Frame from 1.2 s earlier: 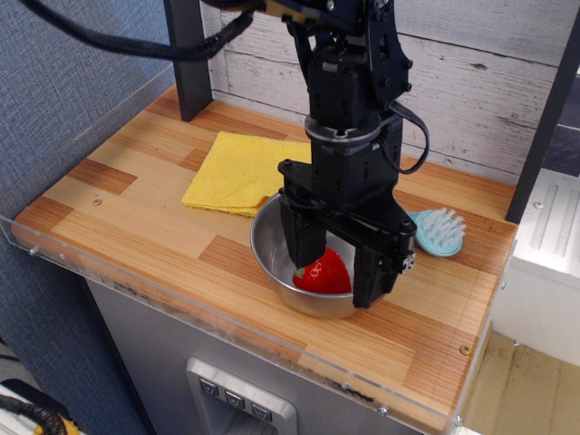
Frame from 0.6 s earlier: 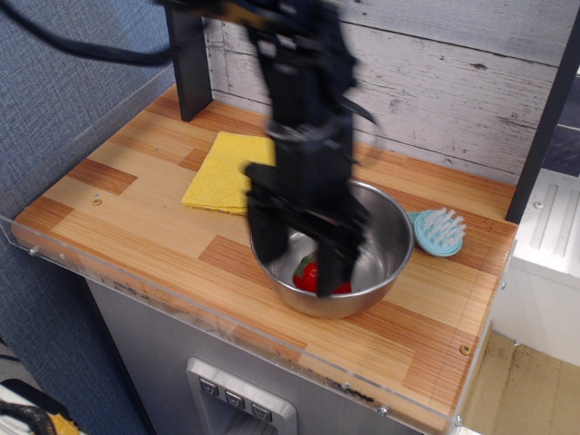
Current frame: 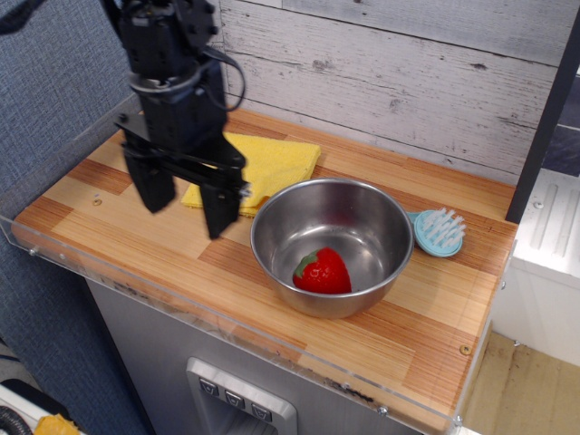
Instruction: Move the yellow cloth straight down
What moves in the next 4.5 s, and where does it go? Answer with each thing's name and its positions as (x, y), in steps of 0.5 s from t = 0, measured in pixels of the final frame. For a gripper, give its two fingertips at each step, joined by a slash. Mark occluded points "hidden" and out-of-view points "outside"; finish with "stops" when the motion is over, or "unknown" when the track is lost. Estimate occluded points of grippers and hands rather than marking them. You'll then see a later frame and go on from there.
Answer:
yellow cloth: (253, 175) (253, 175) (253, 175) (254, 175) (257, 172) (258, 173) (250, 193) (241, 214) (206, 243) (191, 253)
steel bowl: (332, 247) (332, 247) (332, 247) (332, 247) (332, 247) (332, 247) (333, 252) (335, 256) stops
red toy strawberry: (323, 274) (323, 274) (323, 274) (323, 274) (323, 274) (324, 275) (332, 280) (339, 285) (351, 280) (356, 271)
black robot gripper: (158, 209)/(217, 236) (165, 216)/(222, 232) (172, 203)/(228, 213) (166, 165)/(224, 174) (183, 176)/(240, 182) (195, 197)/(253, 201) (185, 216)/(242, 225) (174, 235)/(232, 249) (131, 259)/(188, 281) (108, 268)/(164, 290)

